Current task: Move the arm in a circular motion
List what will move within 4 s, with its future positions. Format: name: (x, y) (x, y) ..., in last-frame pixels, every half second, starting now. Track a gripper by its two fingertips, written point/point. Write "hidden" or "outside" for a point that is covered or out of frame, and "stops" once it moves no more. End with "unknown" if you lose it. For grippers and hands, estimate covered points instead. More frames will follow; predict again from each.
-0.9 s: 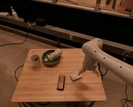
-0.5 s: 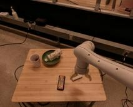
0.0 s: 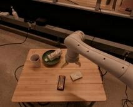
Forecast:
robot's right gripper: (79, 67)/(64, 69) (95, 69)/(80, 68) (101, 80)/(84, 78) (83, 79)/(67, 79) (81, 65)/(66, 67) (103, 73)/(88, 72) (100, 81)/(83, 80) (82, 77)/(65, 78) (92, 68)/(77, 67)

